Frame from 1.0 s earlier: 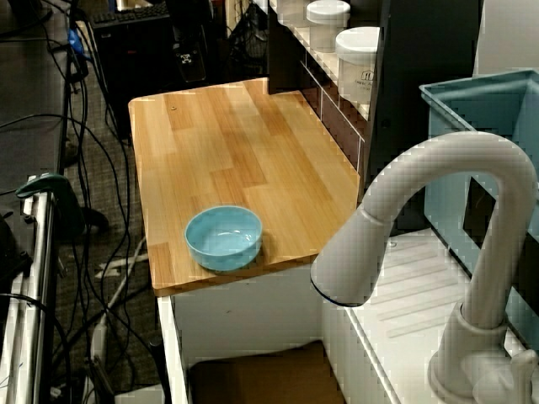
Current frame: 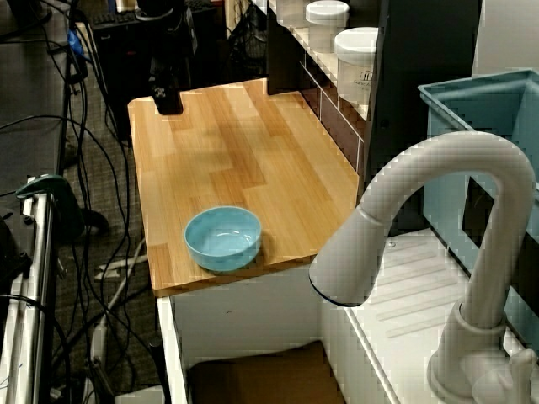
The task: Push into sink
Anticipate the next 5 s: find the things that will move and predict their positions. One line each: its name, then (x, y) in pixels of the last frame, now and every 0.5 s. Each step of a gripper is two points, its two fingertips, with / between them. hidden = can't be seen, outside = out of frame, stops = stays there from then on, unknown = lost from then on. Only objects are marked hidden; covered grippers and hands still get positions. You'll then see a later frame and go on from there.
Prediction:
light blue bowl: (223, 238) (223, 238) (223, 238) (223, 238) (223, 238) (224, 240) (229, 248) (227, 292) (320, 397) (323, 397) (326, 396)
black robot gripper: (171, 114)/(172, 109) (185, 137)/(186, 132) (202, 166)/(203, 161) (207, 178)/(208, 173) (216, 191)/(217, 186) (214, 204)/(216, 199) (215, 214)/(216, 209) (222, 232)/(225, 227) (226, 246)/(228, 241) stops

